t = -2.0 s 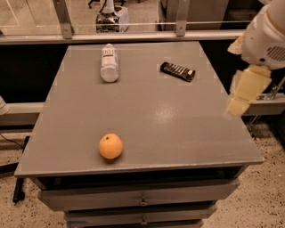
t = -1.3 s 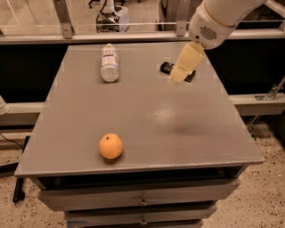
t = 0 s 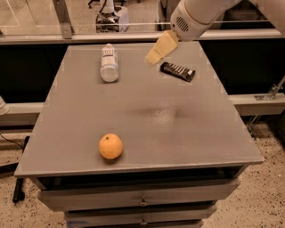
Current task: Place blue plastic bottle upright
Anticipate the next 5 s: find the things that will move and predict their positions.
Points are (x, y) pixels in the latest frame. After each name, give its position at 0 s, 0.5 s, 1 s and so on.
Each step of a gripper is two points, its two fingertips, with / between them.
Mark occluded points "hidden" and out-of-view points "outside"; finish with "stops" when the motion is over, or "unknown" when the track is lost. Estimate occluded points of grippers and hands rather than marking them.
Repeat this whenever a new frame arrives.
robot gripper with yellow fingers: (147, 64)/(175, 36) (127, 50)/(169, 37) (113, 40)/(162, 40) (102, 34)/(150, 43) (90, 34)/(139, 45) (80, 39)/(129, 47) (74, 46)/(124, 50) (77, 53)/(126, 55) (80, 57)/(126, 58) (88, 62)/(122, 61) (96, 62)/(120, 60)

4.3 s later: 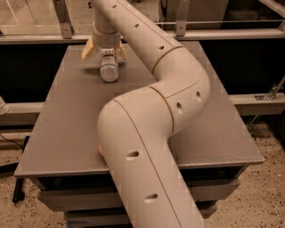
clear plastic water bottle: (109, 63) (109, 63) (110, 61) (115, 55) (120, 49) (125, 47) (131, 45) (131, 43) (137, 44) (151, 52) (162, 57)
robot gripper with yellow fingers: (83, 60)/(125, 60) (95, 63)/(120, 61) (98, 61)/(119, 58) (103, 54)/(118, 49) (107, 48)/(117, 41) (113, 46)/(121, 39) (118, 44)/(125, 37) (119, 44)/(126, 37) (127, 45)/(133, 38) (140, 55)/(147, 46) (152, 61)/(159, 51)

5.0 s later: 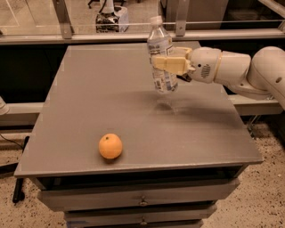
clear plastic water bottle: (162, 57) (163, 53) (183, 43) (200, 46) (206, 59) (208, 69) (207, 77) (205, 81) (205, 85) (206, 86) (208, 87)
robot gripper with yellow fingers: (152, 61)/(159, 51) (154, 58)/(162, 48) (174, 49)/(183, 38) (191, 51)/(200, 41) (198, 66)/(208, 55) (201, 77)/(210, 64) (201, 87)/(210, 72) (200, 91)/(209, 75) (199, 94)/(209, 78) (200, 95)/(209, 79) (202, 98)/(210, 78)

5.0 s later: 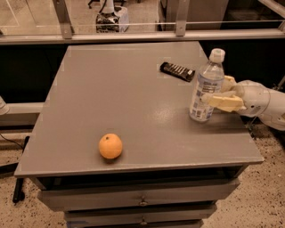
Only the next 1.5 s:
robot gripper with yellow fingers: (202, 98)/(210, 78) (220, 115)/(218, 66) (236, 110)/(231, 53) (248, 104)/(240, 44)

